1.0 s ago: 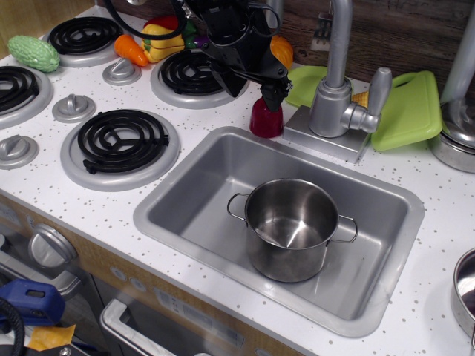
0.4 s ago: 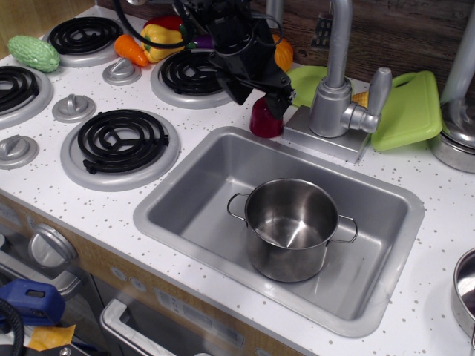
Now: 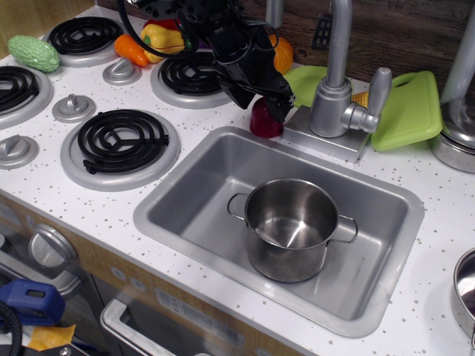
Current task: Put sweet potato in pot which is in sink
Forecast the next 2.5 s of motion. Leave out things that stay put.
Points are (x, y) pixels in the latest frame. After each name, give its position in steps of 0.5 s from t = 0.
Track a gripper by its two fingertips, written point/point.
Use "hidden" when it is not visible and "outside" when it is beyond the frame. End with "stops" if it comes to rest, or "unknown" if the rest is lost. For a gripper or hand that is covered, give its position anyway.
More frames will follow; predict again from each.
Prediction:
dark red toy sweet potato: (266, 118) (265, 117) (262, 116) (264, 121) (276, 146) (288, 172)
black robot gripper: (244, 108)/(281, 122) (245, 112)/(280, 125) (245, 115)/(280, 128) (247, 121)/(284, 134) (257, 149)/(299, 158) (267, 177)/(314, 182)

